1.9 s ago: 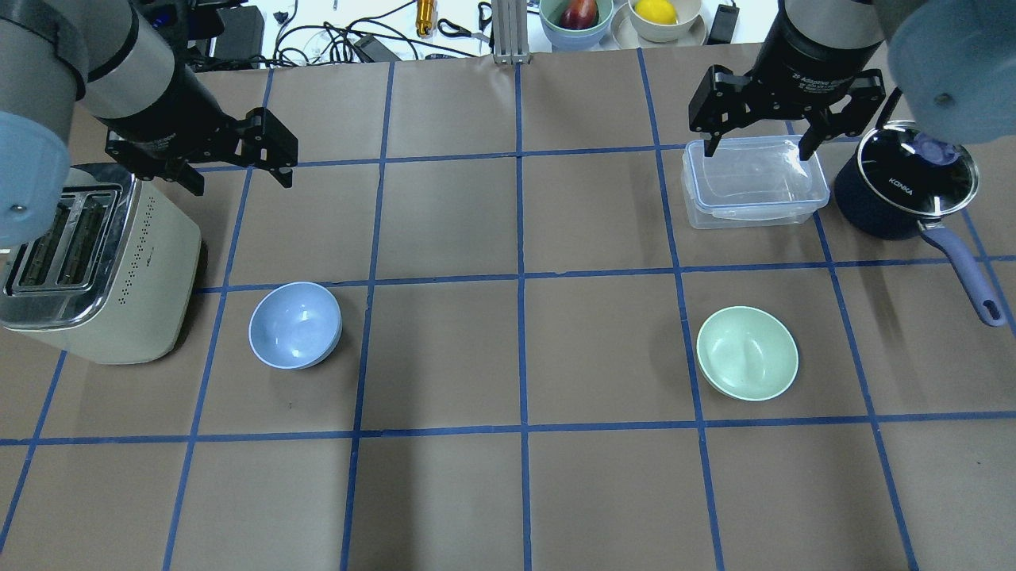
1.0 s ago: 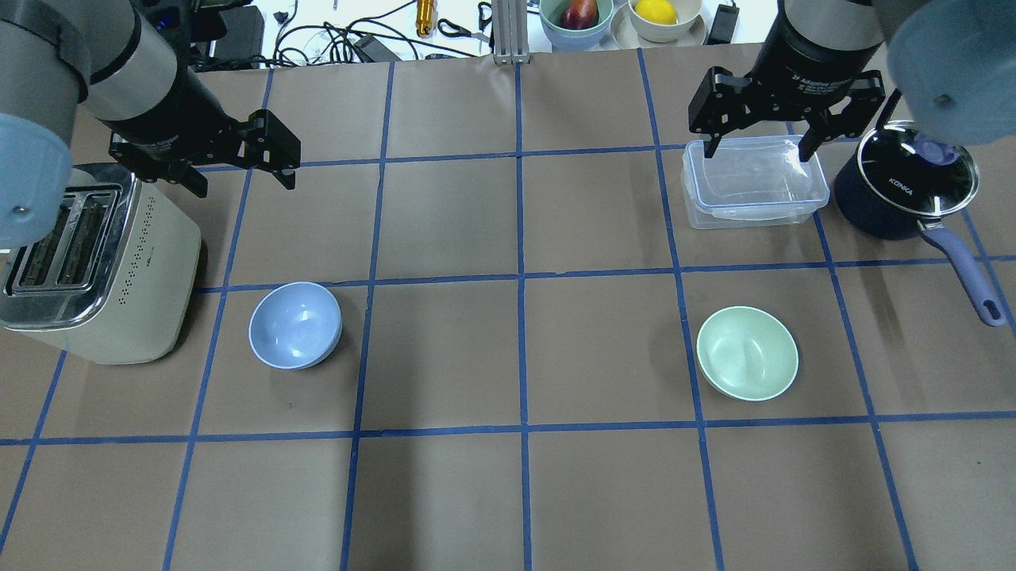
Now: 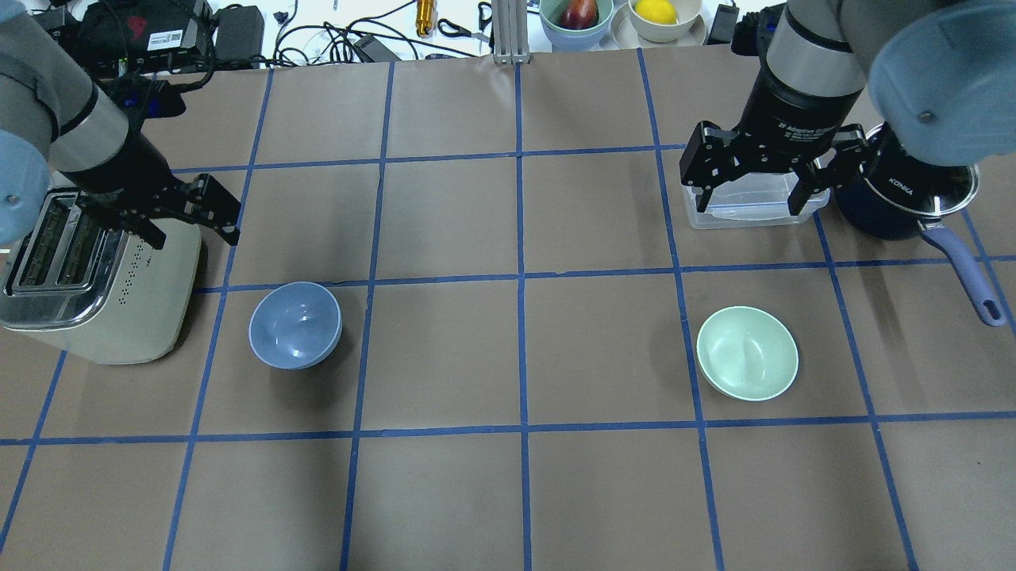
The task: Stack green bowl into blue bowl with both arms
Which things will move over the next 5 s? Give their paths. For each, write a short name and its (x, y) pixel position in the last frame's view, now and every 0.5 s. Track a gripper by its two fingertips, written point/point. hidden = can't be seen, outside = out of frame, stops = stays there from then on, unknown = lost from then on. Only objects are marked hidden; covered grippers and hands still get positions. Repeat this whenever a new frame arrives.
blue bowl: (295, 325) (295, 325) (295, 325) (307, 314) (334, 298) (401, 281) (468, 264) (516, 252) stops
robot's left gripper: (167, 239)/(236, 236) (199, 292)/(257, 287) (224, 319)/(276, 314) (262, 328)/(277, 326) (300, 301)/(303, 301) (414, 251)/(417, 250) (471, 262)/(474, 261) (460, 261)/(489, 250) (344, 217)/(403, 202) (186, 181)/(264, 173) (137, 179)/(226, 172)
robot's right gripper: (703, 205)/(788, 208) (703, 189)/(787, 183) (704, 189)/(787, 182) (708, 188)/(792, 180) (710, 187)/(795, 180) (712, 188)/(796, 180) (712, 189)/(796, 181) (709, 205)/(792, 197) (689, 306)/(759, 301) (673, 361)/(734, 355) (683, 369)/(718, 365)

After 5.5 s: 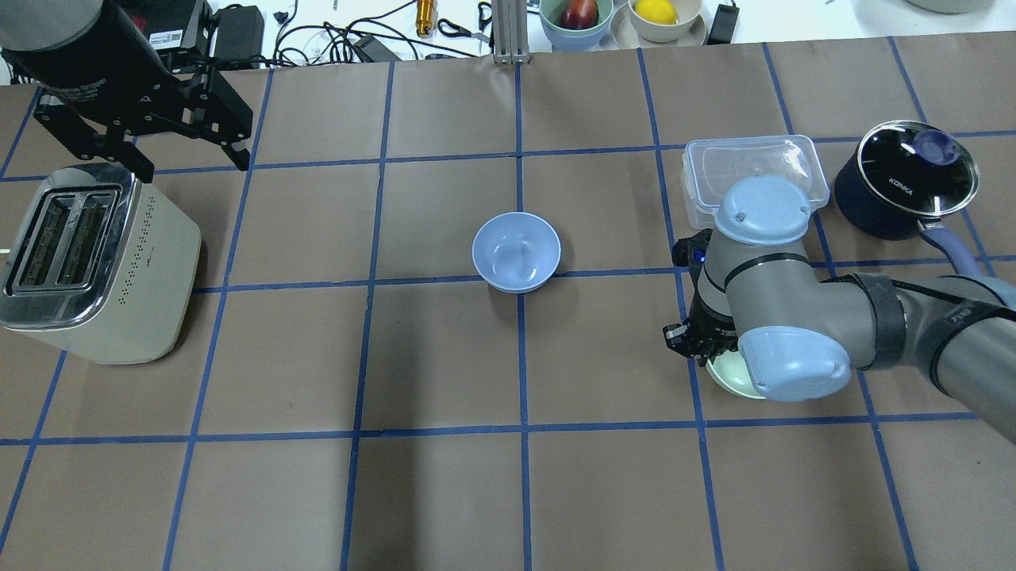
green bowl: (752, 352) (678, 287) (547, 235) (522, 234) (519, 243) stops
robot's left gripper: (153, 176)/(242, 164) (177, 176)/(267, 166) stops
robot's right gripper: (702, 359)/(706, 358) (642, 277)/(646, 277) (504, 236)/(507, 236) (473, 239)/(476, 239) (475, 250)/(479, 250) (467, 254)/(493, 250) (484, 224)/(548, 216) (609, 196)/(688, 184) (716, 229)/(801, 219) (721, 205)/(808, 199) (718, 202)/(805, 198)

